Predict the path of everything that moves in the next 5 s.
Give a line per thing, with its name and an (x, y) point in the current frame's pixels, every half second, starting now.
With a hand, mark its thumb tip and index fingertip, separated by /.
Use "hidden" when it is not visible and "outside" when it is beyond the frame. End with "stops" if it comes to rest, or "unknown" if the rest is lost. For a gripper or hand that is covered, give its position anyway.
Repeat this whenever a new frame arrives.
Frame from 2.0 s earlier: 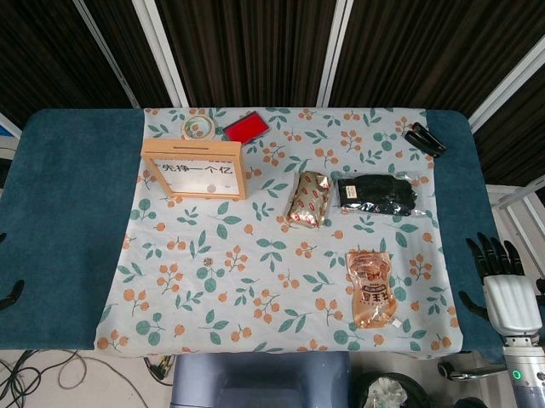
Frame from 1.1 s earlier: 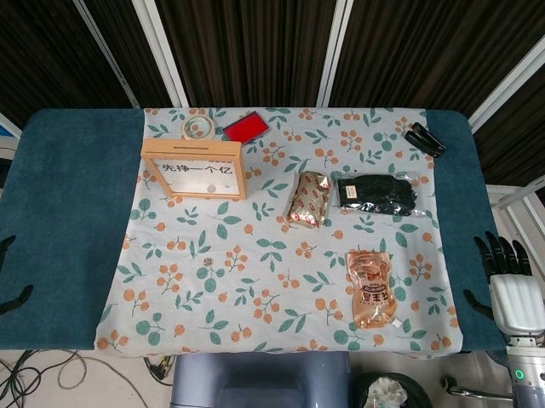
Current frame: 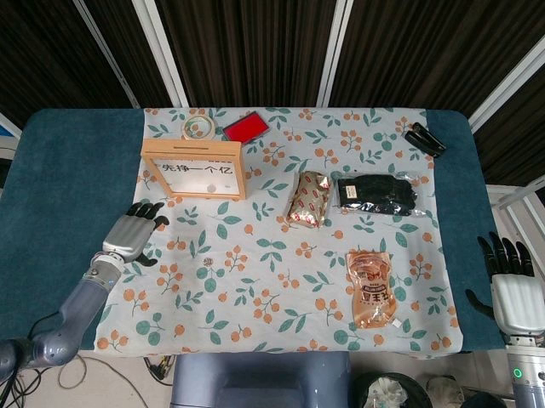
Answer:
left robot hand: (156, 261)/(167, 224) (186, 258)/(195, 229) (197, 263)/(206, 237) (204, 265)/(213, 241) (205, 265)/(214, 242) (206, 265)/(214, 243) (208, 265)/(214, 245) (208, 265)/(213, 248) (209, 264)/(211, 250) (208, 263)/(209, 256) (207, 263)/(209, 259)
right robot hand: (468, 290)/(479, 237) (469, 288)/(482, 235) (471, 286)/(485, 235) (473, 286)/(488, 233) (476, 286)/(491, 234) (477, 286)/(494, 234) (478, 286)/(496, 233) stops

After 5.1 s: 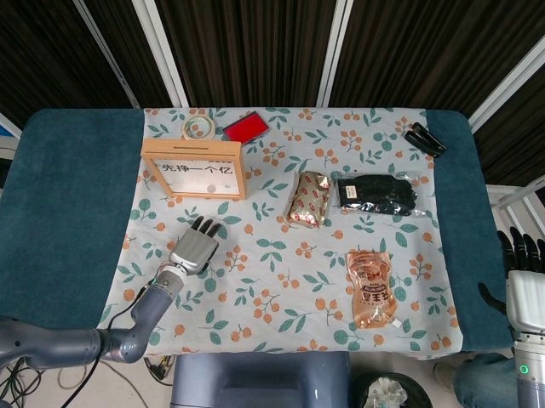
small silver coin: (208, 261) (214, 257) (233, 243) (242, 203) (225, 148) (200, 126) (190, 134) (188, 141) (191, 145) (195, 145) (197, 145)
left robot hand: (207, 263)/(209, 259) (214, 258)/(214, 254) (233, 245)/(234, 241) (242, 204)/(243, 200) (226, 150)/(225, 145) (201, 127)/(201, 122) (191, 135)/(191, 131) (189, 142)/(189, 138) (191, 146)/(191, 142) (196, 147)/(195, 143) (198, 147)/(197, 143)
right robot hand: (479, 283)/(499, 231) (479, 283)/(499, 231) (480, 282)/(500, 230) (482, 282)/(500, 230) (487, 283)/(503, 231) (489, 283)/(503, 233) (486, 278)/(500, 228) (474, 280)/(483, 230) (469, 283)/(475, 232) (473, 281)/(479, 231) (475, 280)/(482, 230)

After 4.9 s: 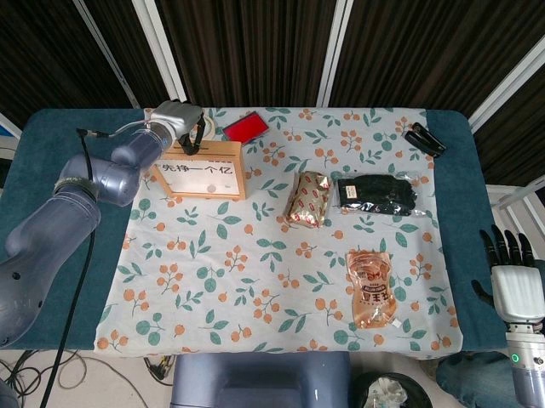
small silver coin: (197, 145) (198, 145) (199, 145) (202, 145) (204, 145) (204, 145) (204, 146) (226, 189) stops
left robot hand: (198, 147)/(197, 143) (199, 147)/(198, 143) (199, 147)/(199, 142) (200, 146)/(201, 141) (201, 144)/(203, 139) (202, 143)/(205, 138) (202, 145)/(204, 139) (203, 145)/(205, 140) (194, 128)/(208, 105) (83, 166)/(89, 122) (40, 252)/(40, 212)
right robot hand: (474, 280)/(481, 230) (477, 280)/(485, 230) (479, 280)/(489, 230) (480, 280)/(490, 230) (481, 279)/(493, 229) (485, 278)/(498, 228) (488, 278)/(502, 228) (491, 277)/(508, 226) (489, 276)/(507, 226) (467, 284)/(474, 232) (454, 293)/(456, 241)

